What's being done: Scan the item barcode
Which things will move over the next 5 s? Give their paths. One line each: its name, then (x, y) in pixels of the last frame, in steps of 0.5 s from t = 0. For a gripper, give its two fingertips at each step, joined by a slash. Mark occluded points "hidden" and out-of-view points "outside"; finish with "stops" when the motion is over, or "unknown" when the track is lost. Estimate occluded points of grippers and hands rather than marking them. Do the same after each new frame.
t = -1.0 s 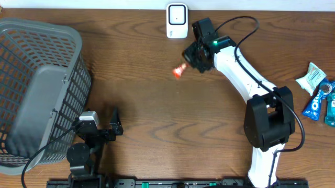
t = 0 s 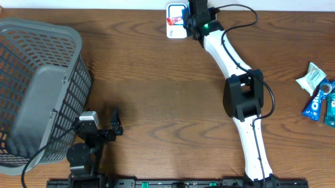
red stick sachet: (179, 20) (190, 15) (209, 39) (279, 62) (291, 82) (291, 88) stops
robot's right gripper: (188, 13)/(188, 13) (198, 11)/(198, 11) (222, 33)/(222, 33) (303, 56)/(303, 56) (293, 77)/(293, 77) (282, 74)/(308, 79) (296, 48)/(332, 55) (313, 54)/outside (298, 66)/outside (259, 98)/(298, 93) (242, 103)/(274, 99)

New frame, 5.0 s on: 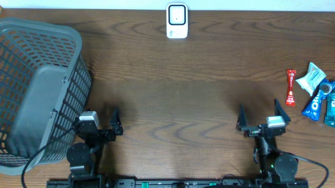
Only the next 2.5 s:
robot's right gripper: (242, 104)/(273, 99) (239, 108)/(268, 105) stops

